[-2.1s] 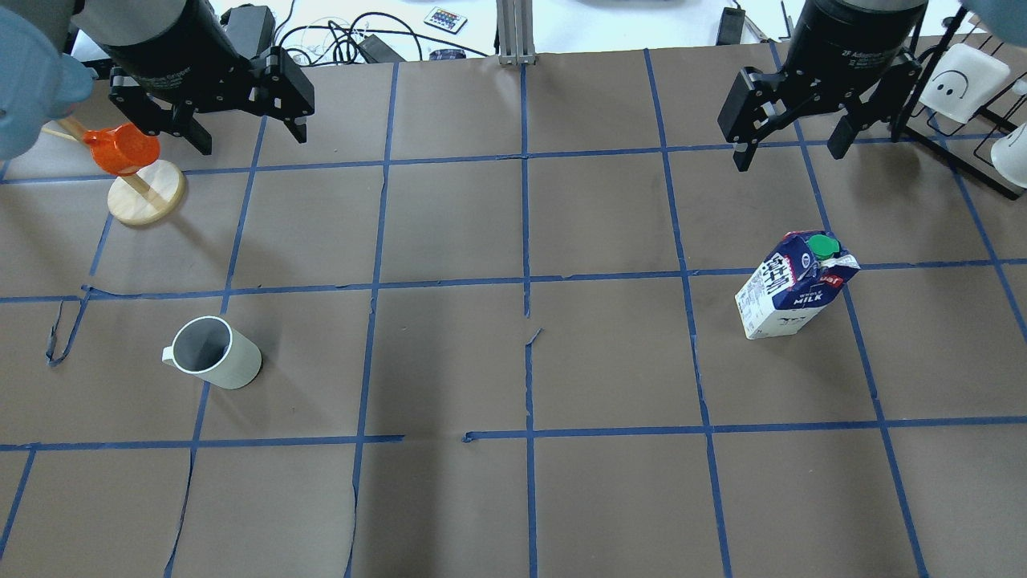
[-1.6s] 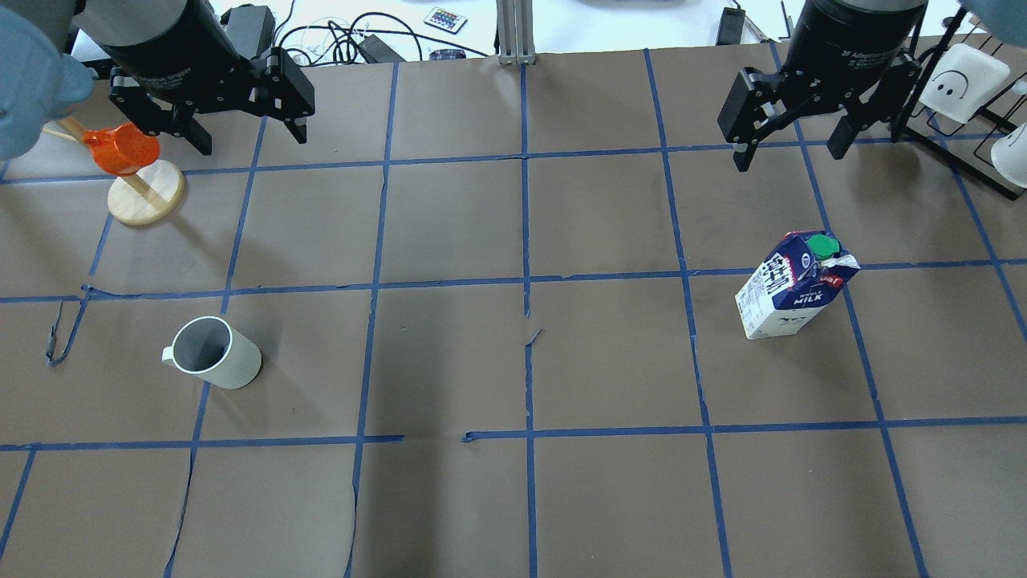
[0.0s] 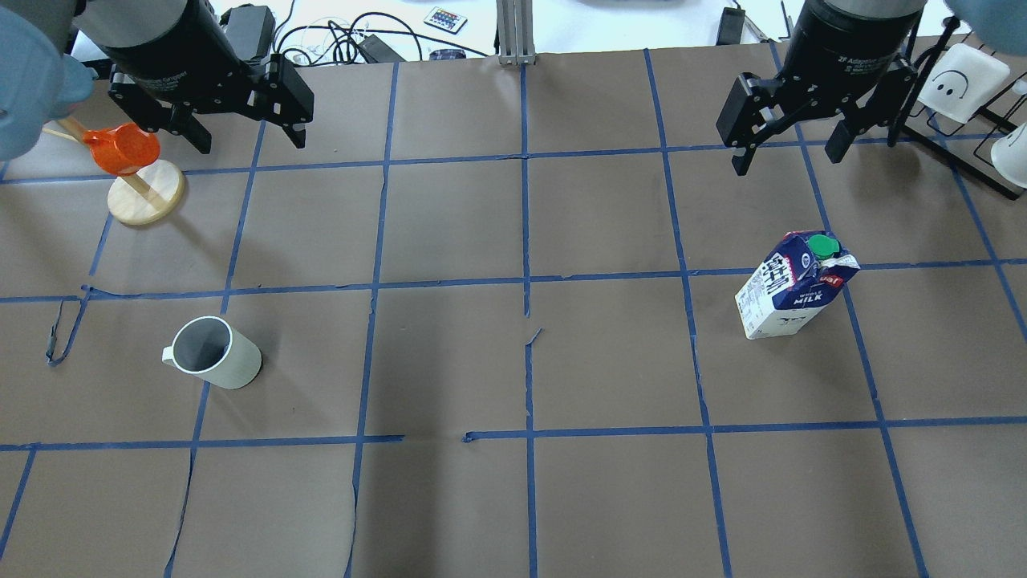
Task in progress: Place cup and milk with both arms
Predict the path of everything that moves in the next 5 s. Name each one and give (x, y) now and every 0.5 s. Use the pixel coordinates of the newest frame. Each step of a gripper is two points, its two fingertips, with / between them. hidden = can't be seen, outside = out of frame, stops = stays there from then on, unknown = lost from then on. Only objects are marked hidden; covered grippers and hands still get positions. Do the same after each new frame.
white mug: (215, 352) (215, 352) (215, 352) (215, 352) (215, 352) (216, 351) (220, 348) (221, 335) (260, 309) (356, 293) (418, 317)
robot's left gripper: (209, 144)/(297, 138) (211, 152)/(298, 147) (204, 158)/(290, 154) (196, 219)/(275, 213) (199, 287)/(265, 285) (204, 330)/(263, 332) (231, 340)/(248, 342) (235, 315)/(238, 315) (287, 277)/(290, 277) (411, 275)/(414, 275) (526, 320)/(529, 320)
robot's right gripper: (727, 172)/(808, 162) (727, 172)/(808, 162) (728, 172)/(809, 162) (729, 172)/(810, 162) (733, 187)/(812, 179) (754, 212)/(832, 203) (762, 223)/(836, 214) (777, 245)/(846, 237) (774, 254)/(840, 243) (772, 245)/(835, 234) (770, 245)/(831, 234)

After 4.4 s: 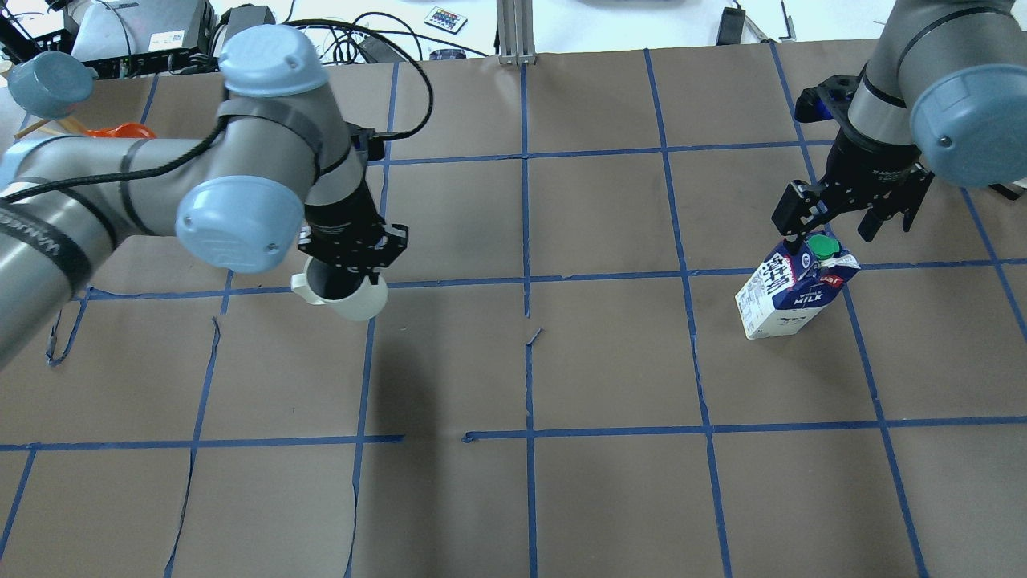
white mug: (342, 287) (404, 311) (466, 335) (528, 359) stops
blue and white milk carton: (794, 284) (794, 284) (794, 284) (794, 284) (796, 283) (784, 268) (735, 266) (655, 280) (616, 309) (601, 326) (596, 329)
robot's left gripper: (380, 272)/(383, 272) (507, 307)/(510, 307) (548, 342)/(551, 342) (533, 335)/(569, 330) (467, 246)/(536, 234) (324, 181)/(400, 173) (241, 188)/(324, 183) (223, 203)/(307, 196) (218, 205)/(302, 197) stops
robot's right gripper: (772, 246)/(837, 234) (770, 244)/(832, 233) (768, 249)/(826, 239) (769, 249)/(821, 240) (781, 247)/(808, 243) (767, 230)/(794, 228) (692, 229)/(719, 229) (634, 245)/(662, 247) (595, 276)/(623, 277) (584, 291)/(612, 291) (573, 292)/(611, 292)

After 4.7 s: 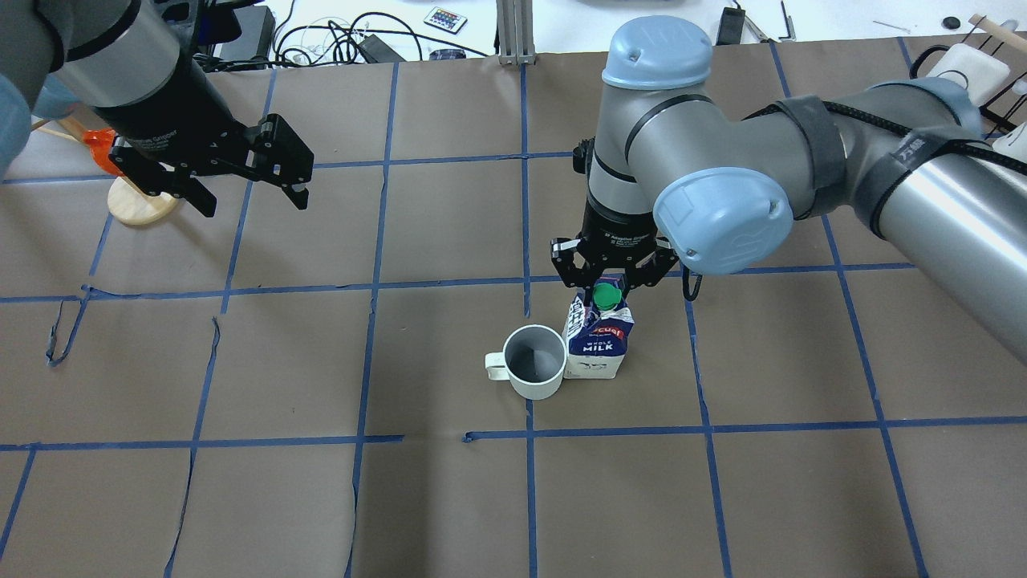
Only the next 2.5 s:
robot's right gripper: (580, 294)/(607, 294) (570, 287)/(620, 287) (604, 239)/(676, 238) (684, 194)/(762, 195) (721, 180)/(803, 181) (723, 193)/(806, 193)

